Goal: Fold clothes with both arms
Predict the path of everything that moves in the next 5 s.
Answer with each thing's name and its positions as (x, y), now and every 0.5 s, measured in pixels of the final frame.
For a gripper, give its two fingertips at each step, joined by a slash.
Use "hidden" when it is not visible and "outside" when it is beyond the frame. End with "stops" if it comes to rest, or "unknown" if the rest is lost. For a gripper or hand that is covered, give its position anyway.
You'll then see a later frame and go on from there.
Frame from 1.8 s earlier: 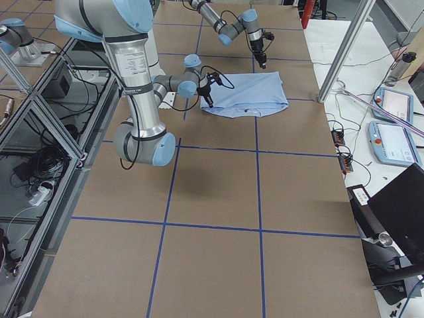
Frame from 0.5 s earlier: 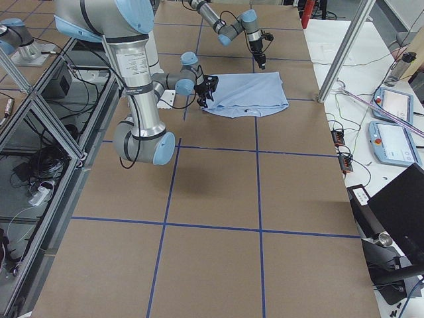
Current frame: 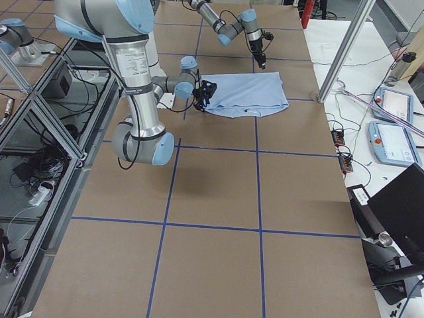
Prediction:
robot's left gripper: (261, 68)/(264, 70) (261, 68)/(264, 70) (261, 68)/(264, 70) (262, 68)/(264, 69) (262, 68)/(264, 69) (261, 68)/(264, 69) (260, 66)/(263, 68) (256, 65)/(258, 66) (226, 69)/(230, 69) (200, 72)/(205, 74) (194, 75)/(199, 77)

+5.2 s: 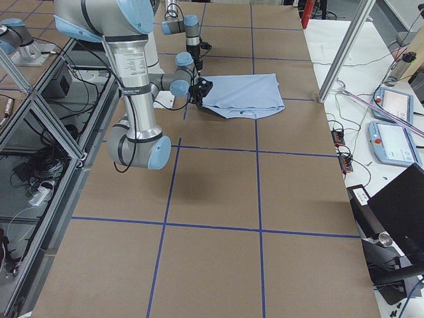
light blue shirt: (241, 96) (241, 96) (241, 96) (241, 96) (240, 96) (236, 96) (228, 98) (226, 99) (227, 99) (229, 100) (234, 100)
robot's left gripper: (195, 76)/(199, 77) (194, 77)/(199, 79) (194, 78)/(198, 80) (196, 80)/(196, 80) (196, 79)/(196, 79) (194, 72)/(194, 72) (190, 69)/(190, 69) (186, 70)/(186, 70) (187, 68)/(187, 68) (202, 62)/(202, 62) (225, 62)/(225, 62)
robot's right gripper: (201, 105)/(201, 105) (202, 105)/(201, 105) (202, 105)/(201, 105) (202, 105)/(201, 105) (201, 104)/(201, 105) (199, 104)/(198, 105) (187, 103)/(187, 104) (180, 103)/(179, 104) (182, 101)/(182, 102) (200, 97)/(199, 98) (228, 97)/(227, 98)

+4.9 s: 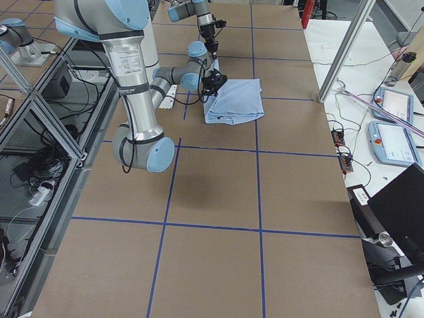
robot's left gripper: (222, 61)/(222, 61) (243, 65)/(243, 65) (260, 71)/(261, 71) (270, 66)/(273, 67) (269, 44)/(270, 47) (268, 17)/(267, 20) (262, 1)/(261, 6) outside/(255, 5) outside/(245, 4) stops
robot's right gripper: (224, 97)/(224, 97) (246, 99)/(245, 100) (262, 107)/(260, 109) (280, 109)/(274, 121) (284, 129)/(281, 143) (285, 156)/(288, 174) (271, 172)/(276, 192) (269, 175)/(273, 194) (266, 175)/(269, 194) (259, 176)/(261, 196) (257, 178)/(259, 198)

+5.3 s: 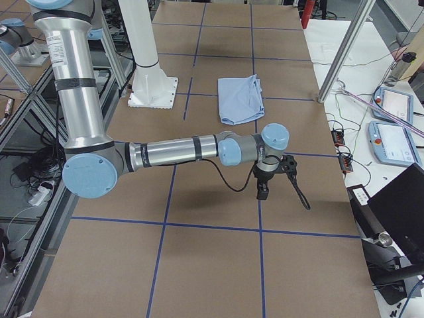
long metal reacher stick: (382, 112) (382, 112) (382, 112) (382, 112) (383, 110) (387, 100) (396, 84) (396, 93) (391, 103) (388, 109) (386, 113)

